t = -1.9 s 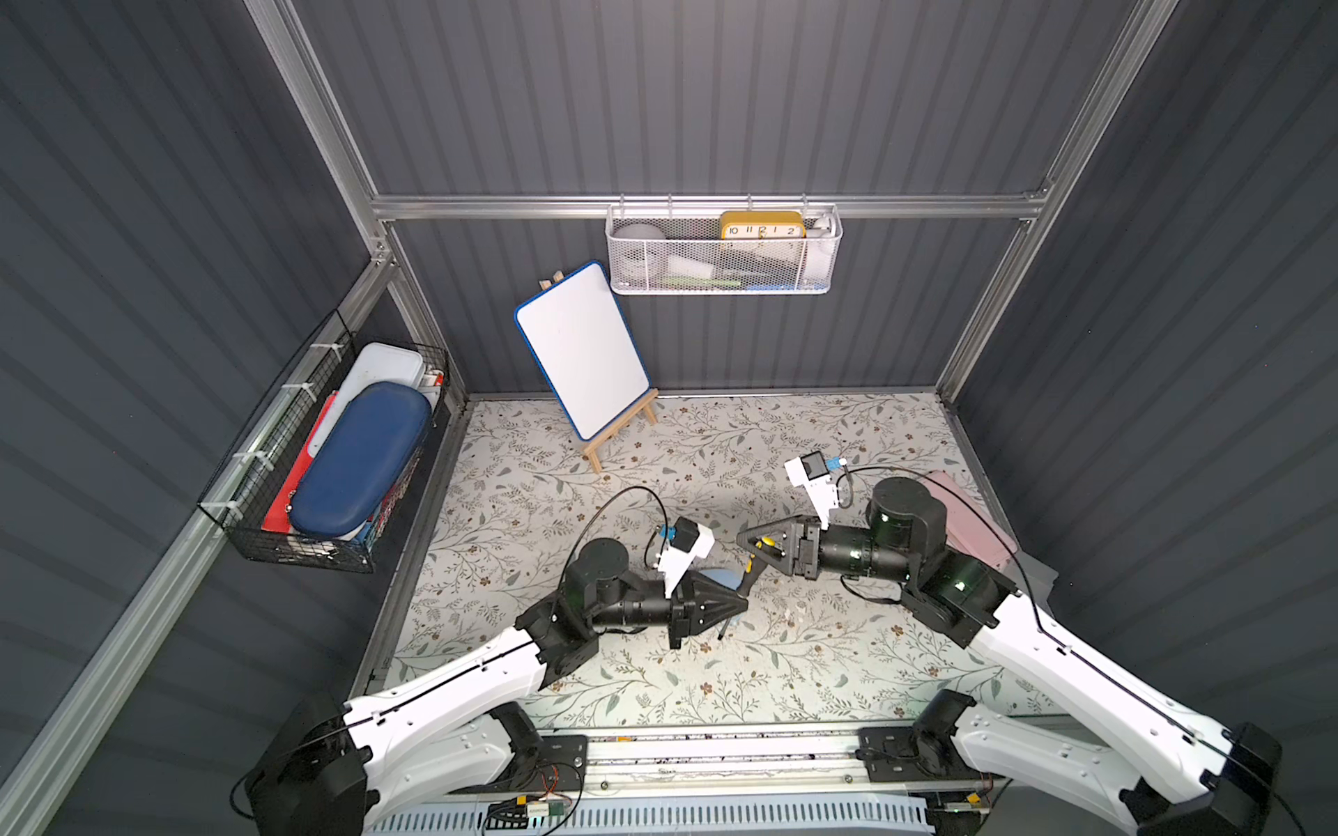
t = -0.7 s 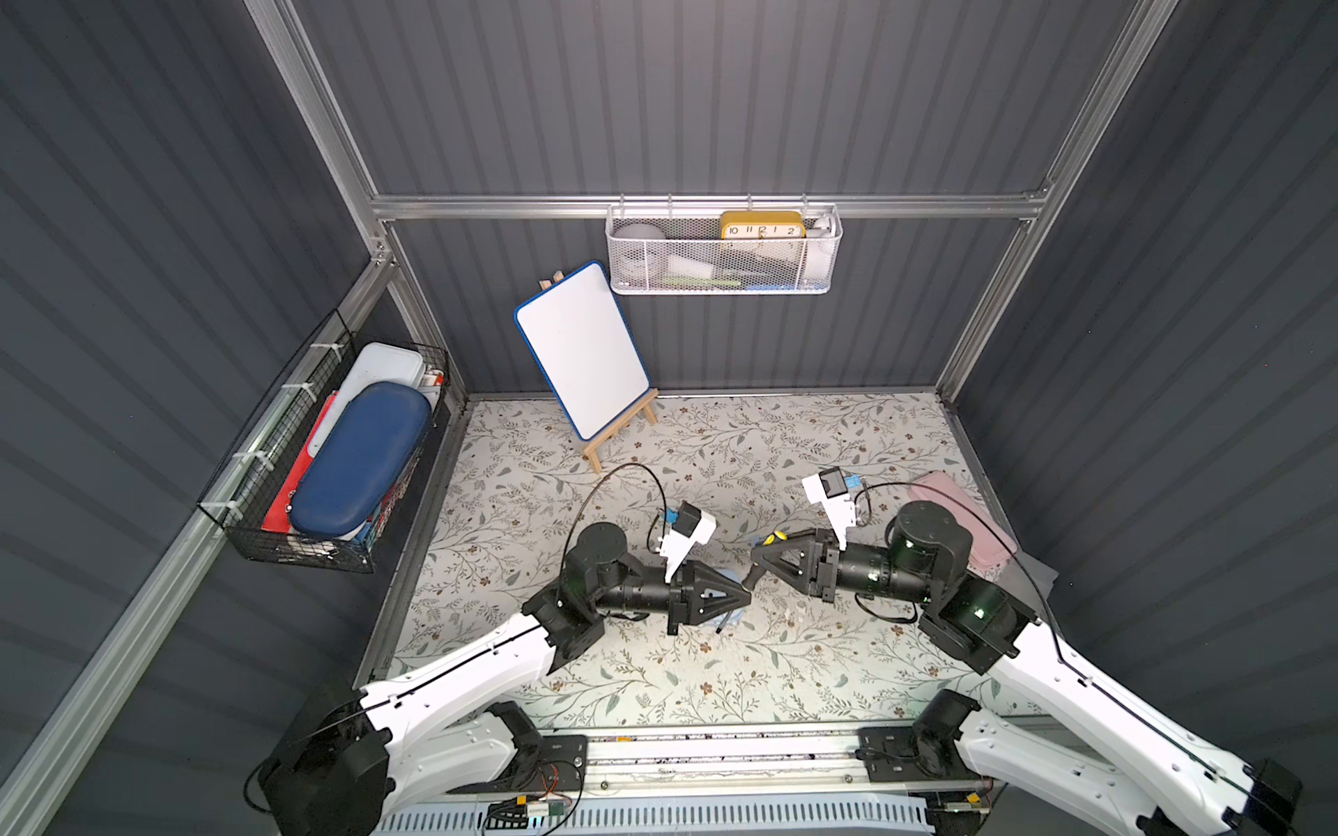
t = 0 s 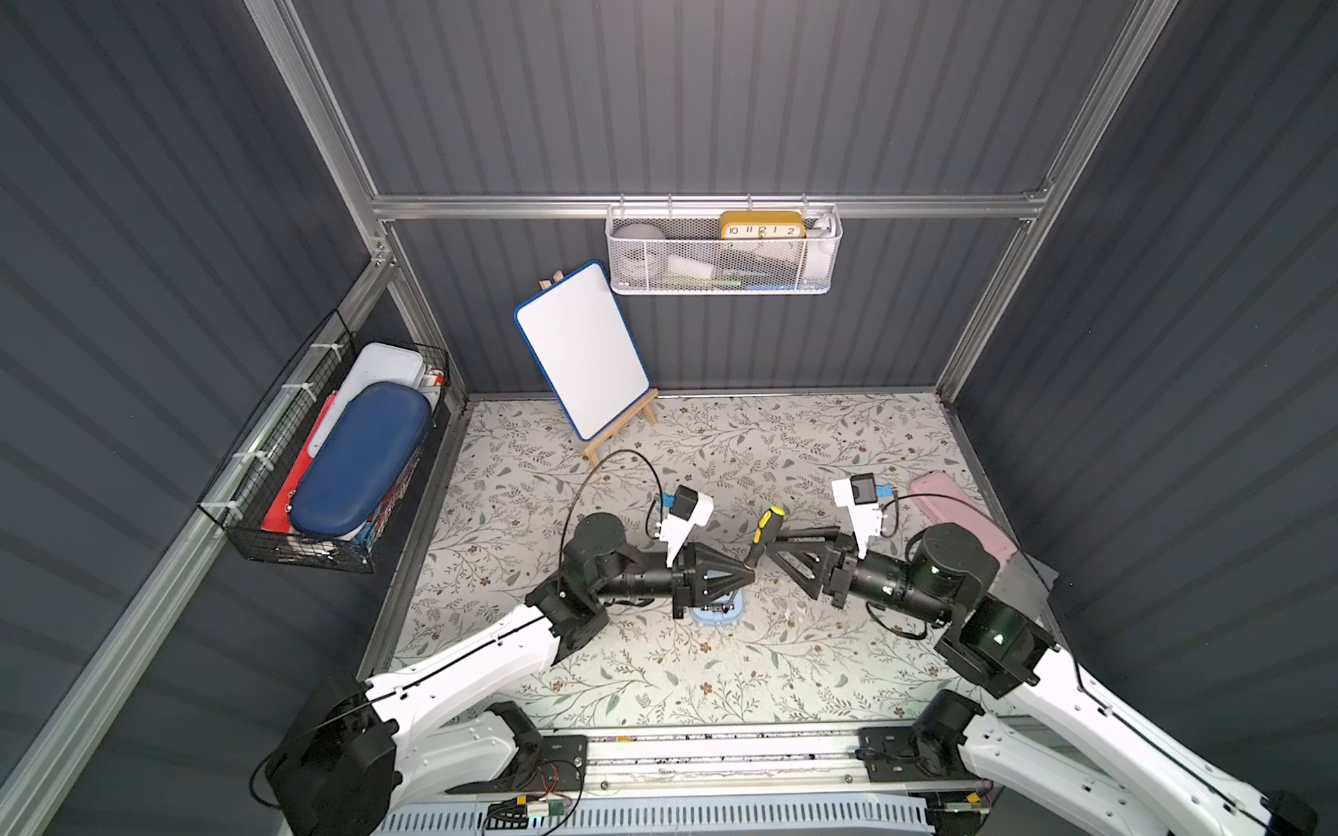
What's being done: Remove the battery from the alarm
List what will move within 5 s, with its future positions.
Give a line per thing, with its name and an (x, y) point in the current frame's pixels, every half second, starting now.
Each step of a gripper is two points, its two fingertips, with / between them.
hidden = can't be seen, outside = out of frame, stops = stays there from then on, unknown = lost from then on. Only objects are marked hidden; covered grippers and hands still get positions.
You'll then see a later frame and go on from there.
black and yellow screwdriver: (757, 545) (757, 545) (762, 544) (785, 565) (775, 567) (770, 556) (763, 559) (761, 572) (761, 580) (756, 582) (751, 584)
left gripper: (753, 571)/(753, 579) (753, 571)/(753, 579) (753, 569)/(754, 588) (729, 549)/(726, 559) (709, 560)/(707, 575) (708, 558)/(704, 576) (707, 567)/(700, 589) (707, 575)/(697, 598) stops
right gripper: (773, 533)/(767, 554) (755, 543)/(755, 554) (758, 542)/(758, 550) (784, 554)/(780, 564) (777, 556)/(770, 563) (772, 544)/(764, 550) (767, 547)/(757, 552) (766, 561)/(756, 564) (765, 569)/(755, 571) stops

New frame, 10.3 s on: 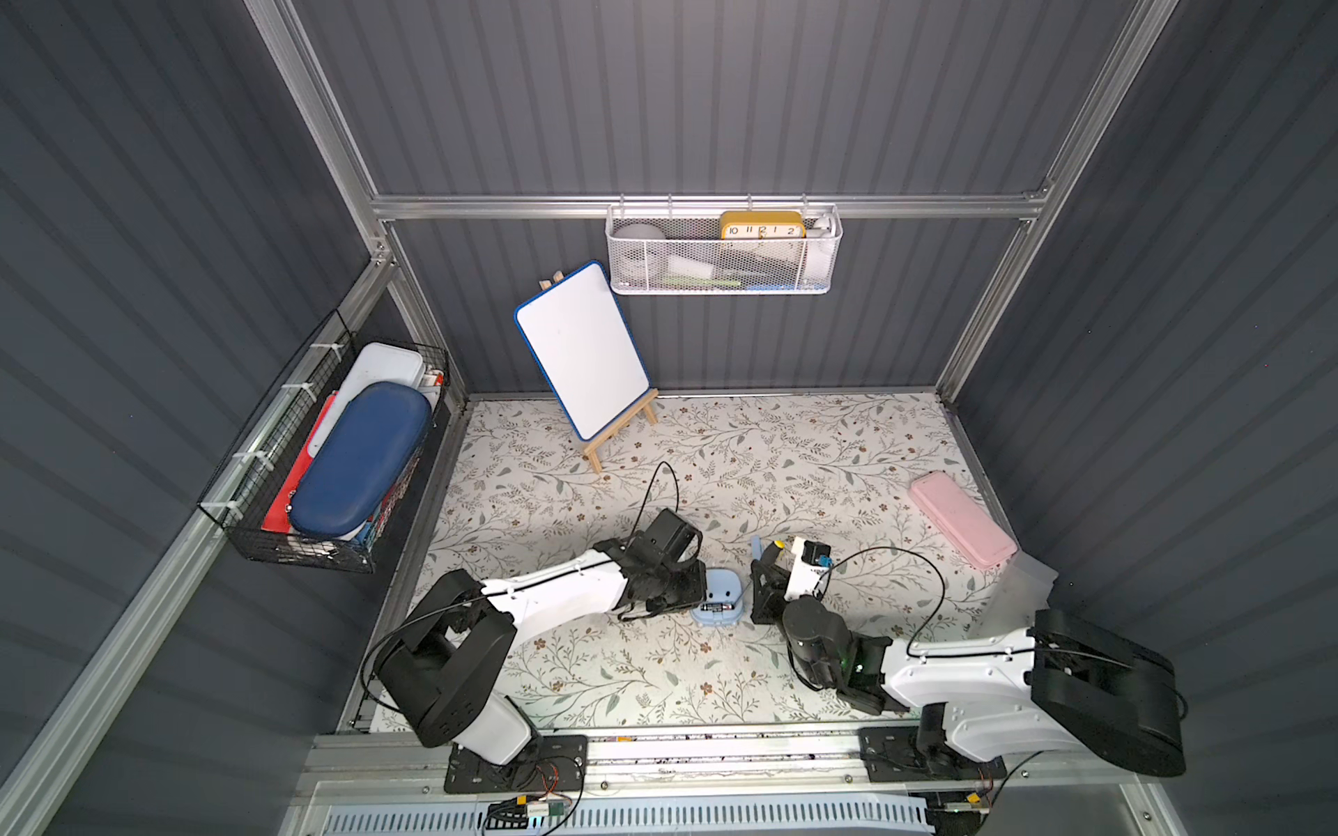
black and yellow screwdriver: (757, 577) (763, 575) (765, 575) (767, 575) (765, 575) (757, 577) (727, 585) stops
right gripper: (767, 571)/(759, 564) (773, 571)/(765, 562) (776, 568)/(767, 560) (777, 570)/(769, 562) (776, 570)/(767, 561) (766, 569)/(758, 563) (736, 575)/(723, 575) stops

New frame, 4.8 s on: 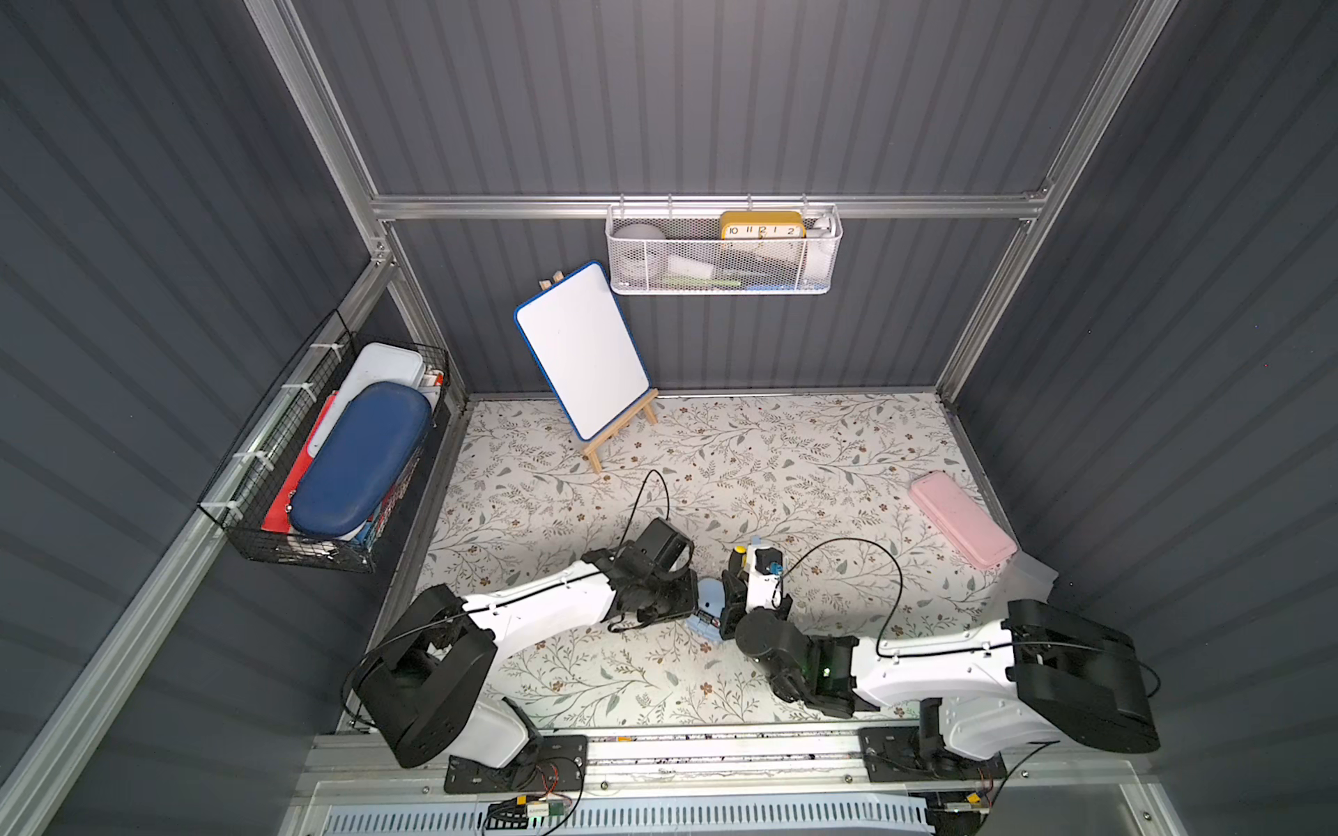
black and yellow screwdriver: (730, 585) (730, 583) (726, 581) (721, 580) (721, 577) (721, 572) (753, 569) (796, 556) (800, 597) stops
right gripper: (738, 575)/(725, 575) (738, 571)/(725, 571) (734, 568)/(722, 568) (729, 568)/(716, 568) (728, 565)/(715, 565) (729, 561)/(717, 561) (761, 558)/(749, 557) (803, 544)/(792, 542) (805, 583)/(790, 583) (800, 575)/(784, 575) (758, 579)/(748, 590)

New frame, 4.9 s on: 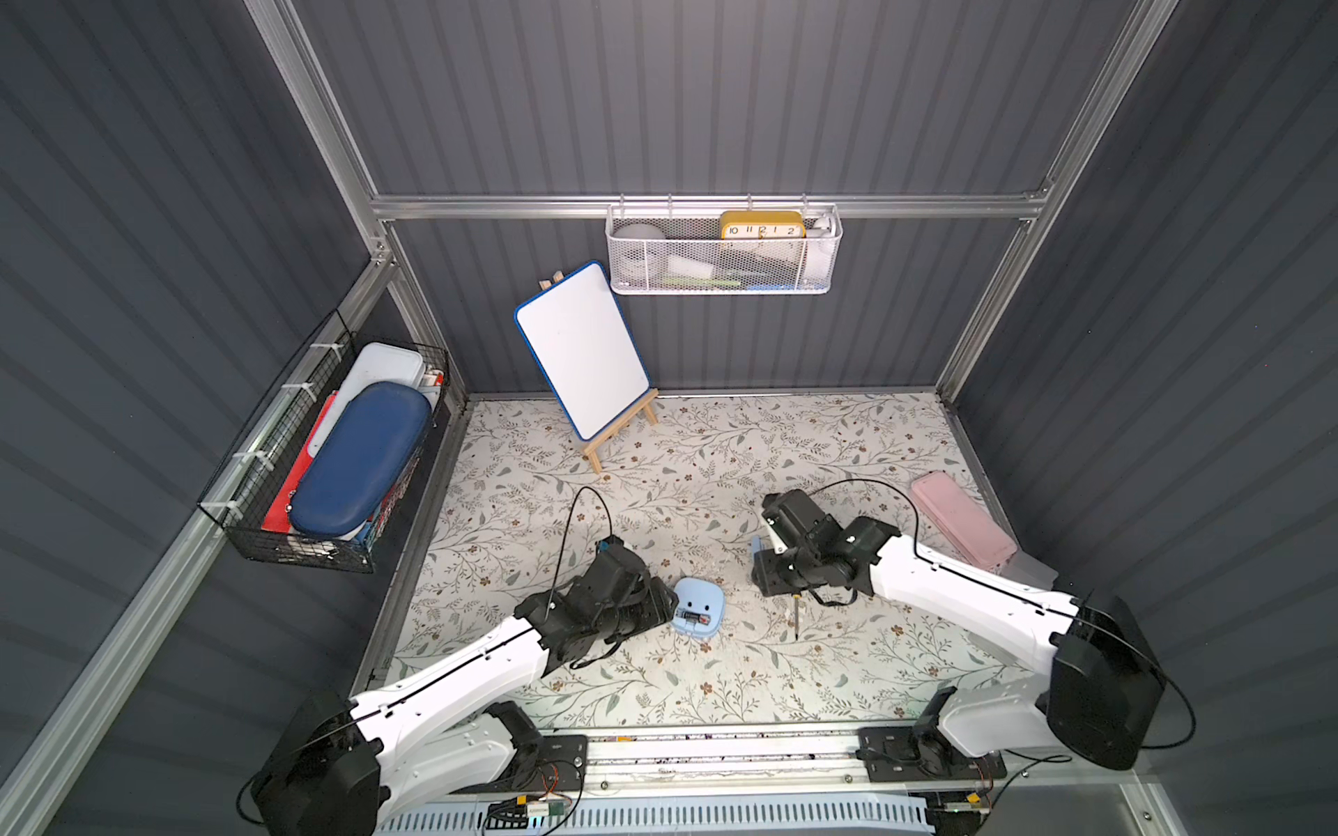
left gripper: (675, 596)/(669, 619) (666, 597)/(658, 615) (667, 596)/(658, 613) (667, 593)/(659, 610) (667, 592)/(659, 609) (667, 591)/(659, 608) (667, 590)/(659, 607) (669, 577)/(661, 591) stops
right gripper: (769, 573)/(759, 583) (712, 606)/(705, 616) (699, 610)/(693, 623) (696, 611)/(690, 622) (696, 612)/(691, 621) (697, 612)/(693, 620) (705, 606)/(700, 614) (763, 580)/(757, 586) (779, 574)/(771, 577) stops

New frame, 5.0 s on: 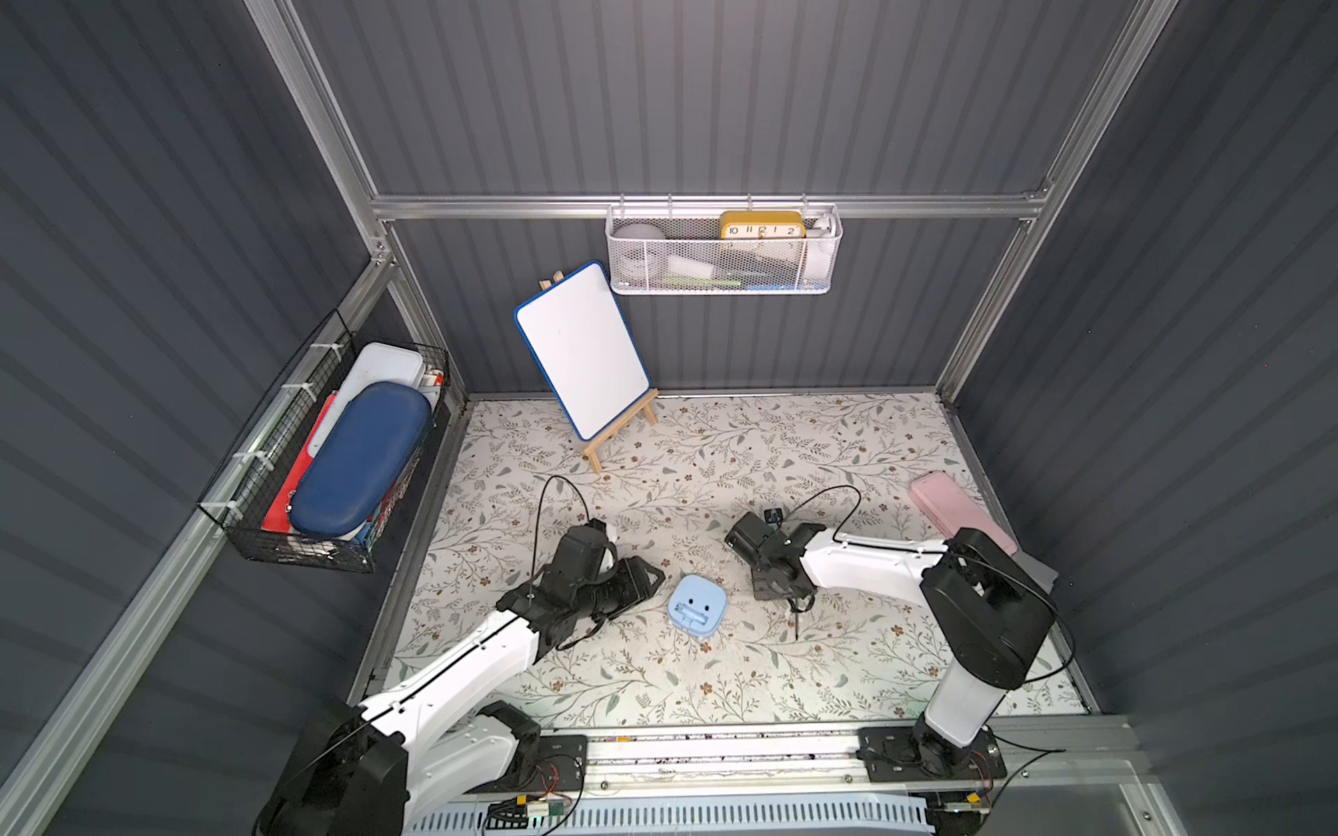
left gripper: (665, 573)/(656, 587) (667, 571)/(659, 585) (678, 553)/(669, 567) (700, 558)/(690, 571) (713, 564)/(703, 577) (692, 573)/(685, 589) (674, 578)/(669, 595) stops
right gripper: (782, 573)/(767, 575) (778, 577)/(763, 581) (752, 595)/(740, 603) (729, 612)/(718, 622) (712, 623)/(702, 635) (720, 611)/(712, 625) (737, 587)/(729, 599) (770, 538)/(757, 540) stops

